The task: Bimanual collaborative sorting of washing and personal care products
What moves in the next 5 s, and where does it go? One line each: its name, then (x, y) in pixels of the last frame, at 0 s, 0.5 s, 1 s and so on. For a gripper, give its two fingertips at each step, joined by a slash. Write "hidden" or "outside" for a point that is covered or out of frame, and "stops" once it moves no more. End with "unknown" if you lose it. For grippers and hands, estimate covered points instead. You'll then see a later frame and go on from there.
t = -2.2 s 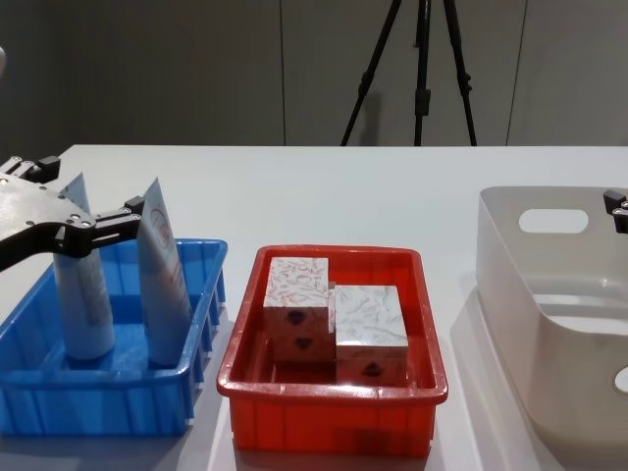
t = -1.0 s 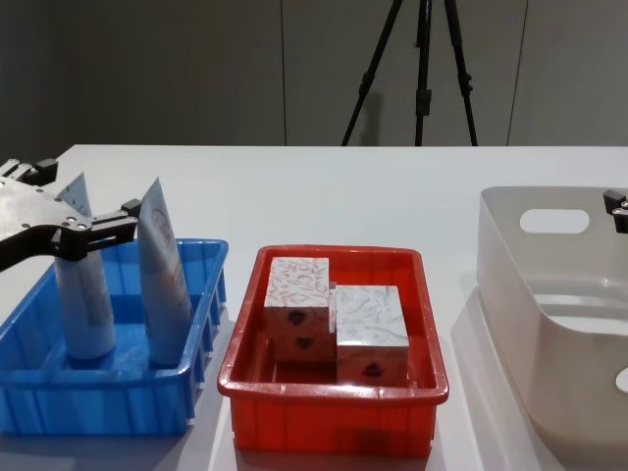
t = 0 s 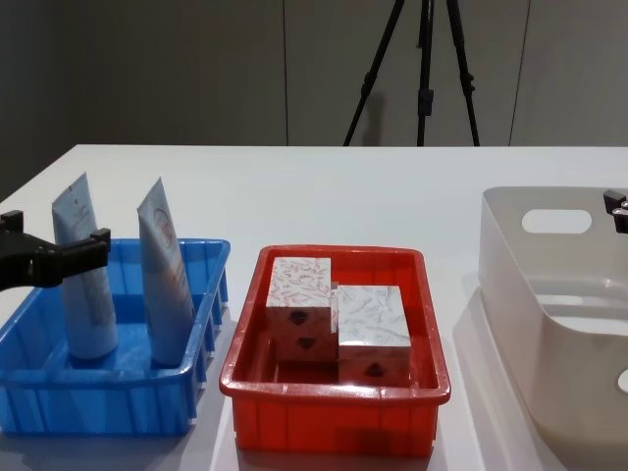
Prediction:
light blue and white tube: (81, 273) (81, 273) (81, 273) (81, 273) (81, 273) (81, 273) (81, 273) (81, 273) (80, 272) (80, 267) (75, 250)
left gripper: (15, 222)/(104, 239) (6, 236)/(94, 252) (12, 240)/(99, 254) (24, 243)/(109, 255) (35, 247)/(118, 260) (39, 252)/(120, 265) (39, 252)/(121, 265) (52, 254)/(108, 264) (63, 256)/(97, 263) (69, 252)/(96, 258) (63, 237)/(90, 244)

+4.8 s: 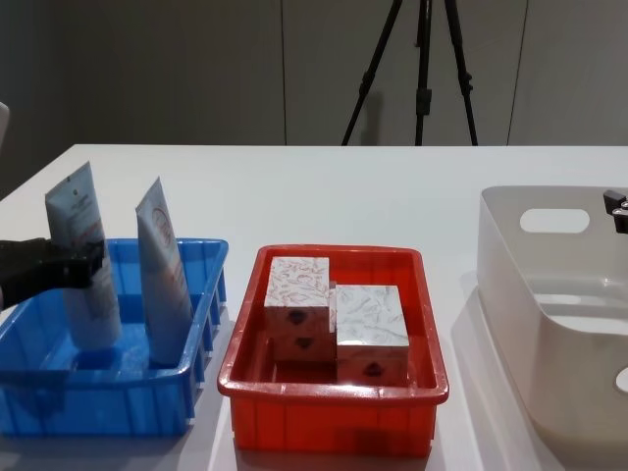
light blue and white tube: (83, 260) (62, 235) (41, 209) (33, 204) (57, 210) (115, 214) (169, 210) (229, 218) (283, 225) (335, 233) (370, 237)
left gripper: (72, 246)/(99, 253) (50, 223)/(77, 229) (28, 200)/(55, 205) (21, 195)/(47, 201) (52, 202)/(76, 211) (121, 209)/(142, 220) (177, 205)/(195, 217) (239, 214)/(255, 228) (296, 220)/(310, 235) (349, 228)/(362, 245) (389, 233)/(400, 252)

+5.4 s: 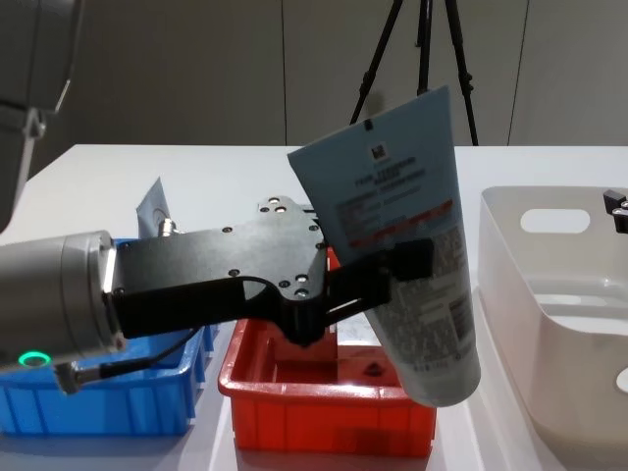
right gripper: (607, 201)/(626, 164) (607, 201)/(626, 164) (601, 201)/(626, 162) (582, 213)/(626, 164) (563, 225)/(623, 166) (555, 242)/(598, 177) (551, 266)/(577, 193) (513, 295)/(529, 214) (476, 324)/(484, 238) (443, 341)/(445, 251) (409, 353)/(412, 260)

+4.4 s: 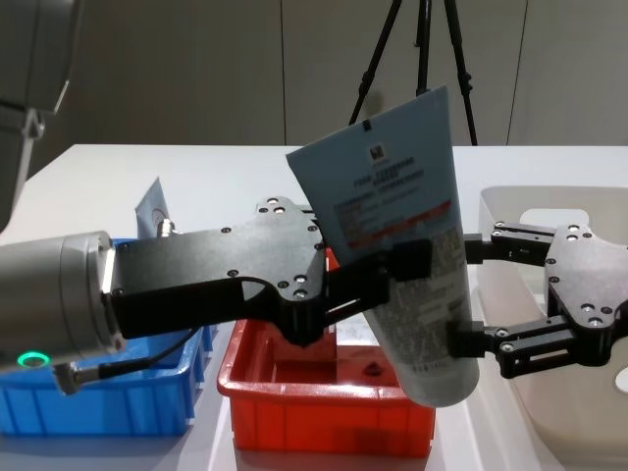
light blue and white tube: (395, 241) (394, 242) (394, 242) (394, 242) (394, 242) (394, 241) (394, 241) (395, 240) (395, 238) (416, 231) (441, 222)
left gripper: (418, 238)/(429, 258) (418, 238)/(430, 258) (418, 238)/(430, 258) (418, 238)/(429, 257) (418, 237)/(429, 256) (418, 236)/(429, 255) (418, 236)/(429, 255) (410, 226)/(436, 267) (400, 213)/(446, 281) (397, 208)/(448, 285) (396, 206)/(449, 287)
right gripper: (449, 339)/(452, 249) (415, 350)/(418, 258) (386, 363)/(389, 269) (380, 356)/(384, 278) (374, 348)/(380, 288) (371, 342)/(378, 294) (372, 340)/(378, 295) (372, 339)/(378, 295) (372, 339)/(378, 294) (389, 332)/(395, 288) (411, 323)/(416, 281)

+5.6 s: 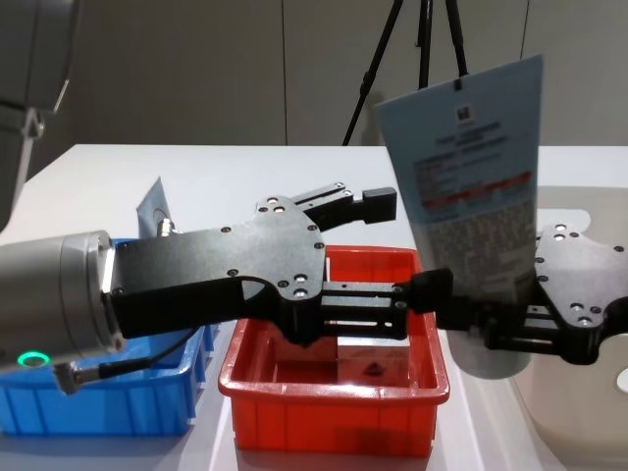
light blue and white tube: (471, 212) (520, 183) (568, 154) (580, 132) (601, 101) (596, 93) (582, 106) (575, 126) (574, 144) (572, 163) (571, 182)
right gripper: (437, 313)/(442, 272) (481, 274)/(490, 237) (525, 235)/(539, 203) (540, 202)/(560, 177) (563, 168)/(588, 148) (560, 156)/(588, 141) (551, 159)/(578, 146) (545, 177)/(570, 163) (545, 193)/(569, 180) (545, 209)/(568, 197) (546, 226)/(567, 214)

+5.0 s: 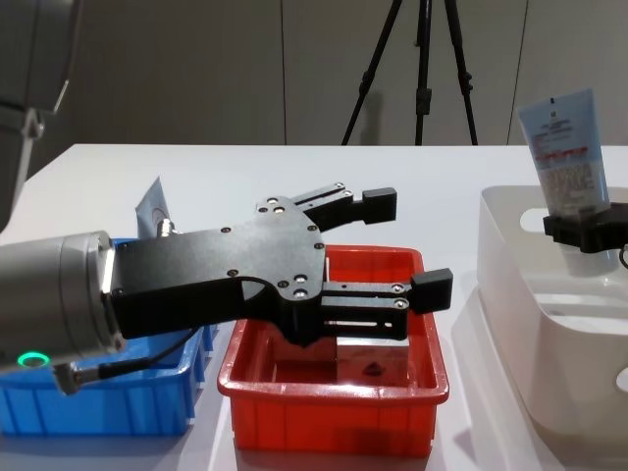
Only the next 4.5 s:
light blue and white tube: (571, 182) (574, 191) (578, 199) (577, 207) (575, 229) (573, 295) (569, 298) stops
right gripper: (546, 226)/(567, 214) (549, 234)/(570, 223) (553, 243)/(574, 233) (551, 247)/(579, 236) (547, 251)/(586, 237) (538, 253)/(597, 234) (539, 250)/(599, 230) (546, 234)/(609, 211) (553, 218)/(620, 192) (557, 208)/(626, 181)

